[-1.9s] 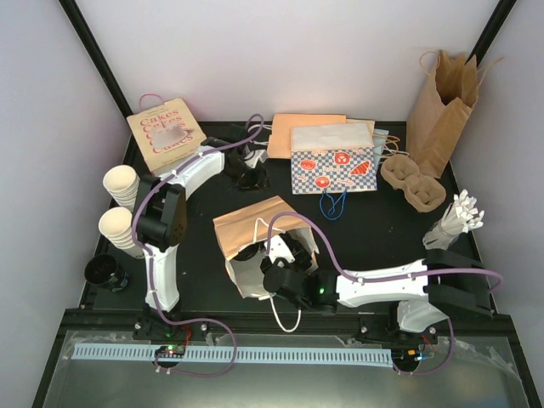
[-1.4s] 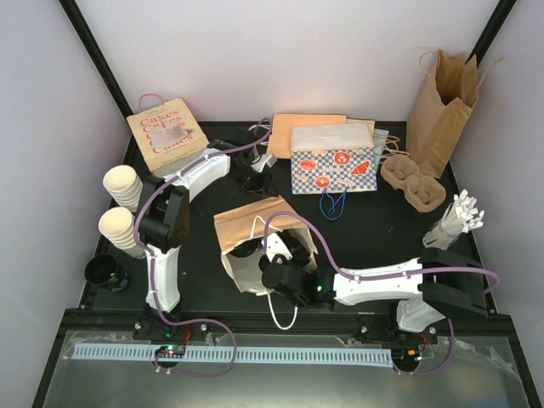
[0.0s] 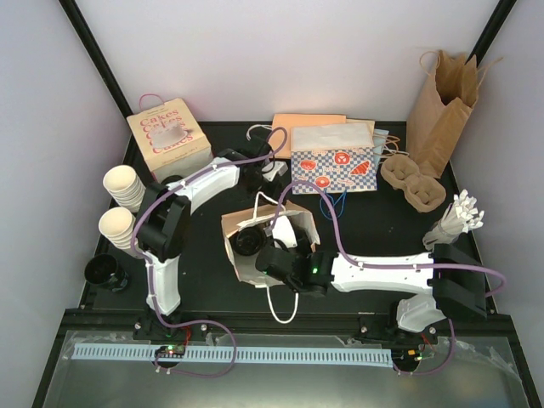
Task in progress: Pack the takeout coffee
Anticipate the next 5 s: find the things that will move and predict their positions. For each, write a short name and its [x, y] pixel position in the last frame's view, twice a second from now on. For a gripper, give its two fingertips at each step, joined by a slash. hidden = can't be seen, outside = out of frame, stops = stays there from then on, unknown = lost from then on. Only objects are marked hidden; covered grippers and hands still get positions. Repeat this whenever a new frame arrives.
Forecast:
orange paper bag with white handles: [269, 242] [269, 244] [274, 246] [274, 245] [273, 244] [274, 243] [278, 241] [273, 230] [262, 205] stops
black lidded coffee cup: [248, 240] [249, 241] [253, 243] [253, 241] [252, 239] [253, 239] [257, 241] [254, 234] [248, 222] stops
black coffee cup with white lettering: [289, 234] [289, 235] [289, 240] [288, 238] [287, 236] [289, 233] [291, 231] [284, 218] [281, 188] [321, 179] [344, 186]
brown pulp cup carrier: hidden [267, 235] hidden hidden [269, 233] [270, 231] [273, 231] [268, 227] [264, 218] stops
left gripper: [277, 205]/[284, 201] [276, 207]/[283, 202] [278, 208]/[286, 204] [278, 209]/[285, 204] [278, 209]/[285, 205] [277, 206]/[283, 200] [268, 191]/[273, 181] [244, 183]/[247, 174] [237, 185]/[243, 176] stops
right gripper: [274, 235]/[302, 229] [275, 237]/[303, 231] [275, 241]/[304, 235] [274, 239]/[303, 233] [273, 238]/[302, 231] [275, 236]/[303, 228] [278, 237]/[305, 225] [274, 227]/[296, 210] [275, 202]/[289, 176] [317, 194]/[327, 165] [341, 202]/[350, 172]

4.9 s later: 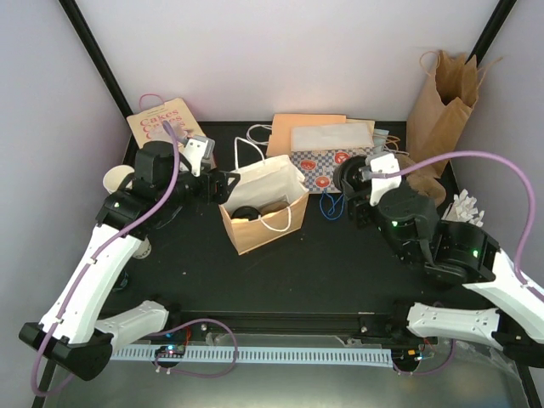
black coffee cup with white lettering: [348, 175] [333, 215] [317, 246] [307, 250] [302, 249] [304, 252] [306, 256] [311, 261] [316, 264] stops
left gripper: [235, 184]/[241, 176] [232, 186]/[238, 178] [230, 187]/[235, 179] [230, 188]/[235, 180] [230, 188]/[235, 181] [230, 189]/[235, 182] stops
right gripper: [346, 192]/[354, 161] [327, 229]/[339, 203] [309, 258]/[325, 235] [299, 261]/[315, 238] [294, 259]/[311, 238] [296, 262]/[312, 241] [299, 265]/[313, 244] [302, 270]/[319, 250] [305, 272]/[325, 255] [306, 271]/[327, 256] [305, 267]/[330, 257]

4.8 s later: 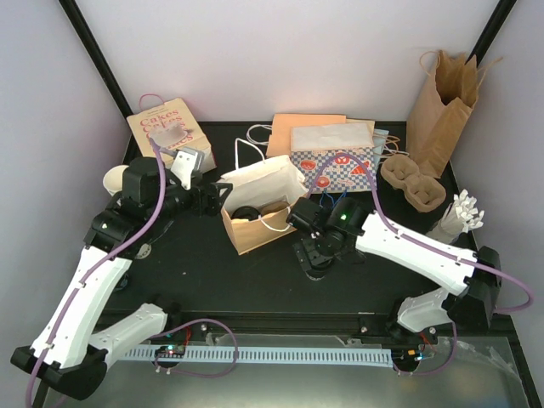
right gripper: [306, 269]/[329, 257] [304, 264]/[331, 257] [302, 258]/[333, 257] stops

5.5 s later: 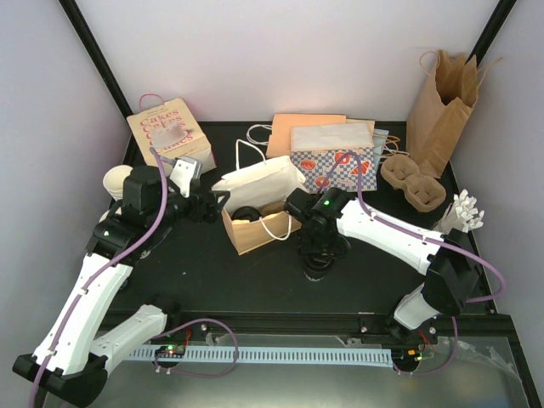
orange paper bag with white handles: [261, 205] [263, 205] [263, 205] [263, 205] [263, 205] [263, 205] [263, 206] [267, 211] [273, 221] [277, 228] [274, 226]
black lidded coffee cup: [247, 222] [247, 222] [247, 222] [247, 222] [247, 222] [247, 222] [247, 222] [252, 227] [261, 235] [267, 242] [265, 242]
black coffee cup with white lettering: [317, 264] [325, 258] [342, 228] [343, 200] [342, 181] [316, 184] [291, 187] [283, 196] [290, 212] [294, 222] [291, 217]
brown pulp cup carrier: [264, 218] [264, 218] [264, 218] [264, 218] [264, 218] [264, 218] [264, 218] [266, 221] [270, 227] stops
left gripper: [226, 198]/[230, 192] [225, 198]/[230, 192] [224, 196]/[228, 190] [220, 193]/[225, 185] [220, 194]/[225, 186] [221, 192]/[226, 183] [222, 189]/[227, 181] [223, 187]/[227, 179] [223, 186]/[226, 177] [229, 189]/[232, 180] [246, 213]/[255, 202]
right gripper: [303, 258]/[335, 258] [310, 252]/[343, 254] [326, 233]/[356, 228] [340, 219]/[345, 187] [346, 204]/[350, 172] [318, 204]/[320, 172] [290, 203]/[290, 173] [281, 212]/[280, 182] [288, 228]/[287, 198] [294, 240]/[292, 209] [291, 234]/[290, 204]

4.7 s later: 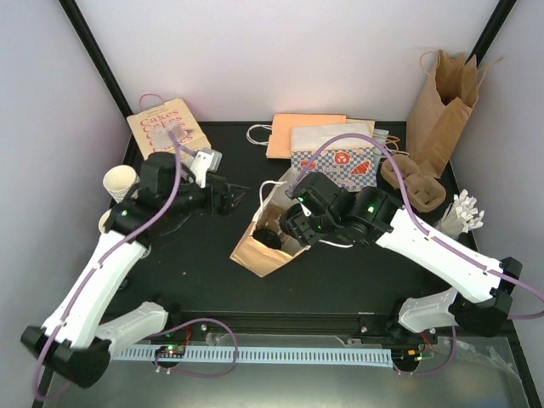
orange paper bag with white handles: [275, 227] [274, 225] [274, 225] [273, 227] [275, 225] [283, 235] [285, 235] [285, 235] [285, 238] [286, 241] [286, 245]
black coffee cup with white lettering: [293, 220] [289, 215] [290, 213] [295, 211] [297, 220] [297, 234] [300, 237] [305, 237] stops
left gripper: [240, 201]/[250, 188] [251, 223]/[259, 214] [249, 227]/[258, 213] [244, 231]/[251, 222] [242, 231]/[250, 224] [252, 239]/[261, 231] [251, 241]/[259, 233] [251, 241]/[259, 233] [254, 240]/[263, 232] [258, 239]/[267, 230] [262, 237]/[272, 229]
right gripper: [293, 237]/[292, 207] [290, 232]/[289, 201] [291, 230]/[290, 200] [293, 228]/[296, 198] [293, 237]/[298, 206] [290, 246]/[307, 222] [290, 248]/[311, 226] [295, 248]/[316, 226] stops

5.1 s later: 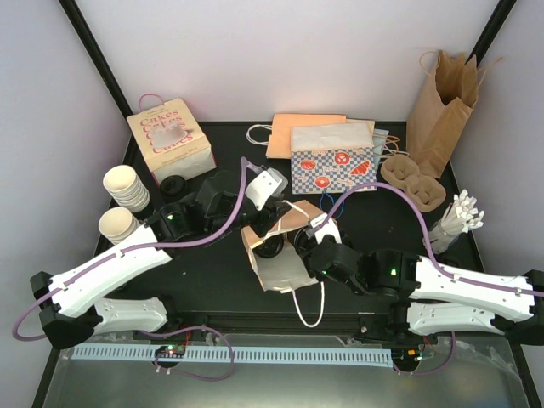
black lidded coffee cup: [268, 242] [267, 242] [267, 241] [264, 234] [268, 239] [272, 244] [273, 245] [273, 247] [273, 247] [275, 248] [269, 254]
black coffee cup with white lettering: [307, 239] [302, 241] [296, 240] [292, 233] [300, 233] hidden hidden hidden hidden hidden hidden
left gripper: [262, 235]/[271, 227] [264, 232]/[273, 225] [264, 231]/[273, 224] [265, 230]/[274, 222] [266, 234]/[275, 226] [267, 237]/[276, 228] [267, 237]/[276, 229] [266, 237]/[276, 227] [267, 237]/[278, 226] [271, 236]/[288, 220] [260, 216]/[276, 199]
right gripper: [297, 250]/[318, 228] [290, 248]/[315, 232] [283, 244]/[311, 234] [279, 238]/[308, 230] [286, 238]/[315, 231] [285, 239]/[314, 231] [284, 240]/[313, 231] [285, 240]/[313, 230] [286, 238]/[314, 227] [288, 239]/[315, 228] [283, 248]/[311, 238]

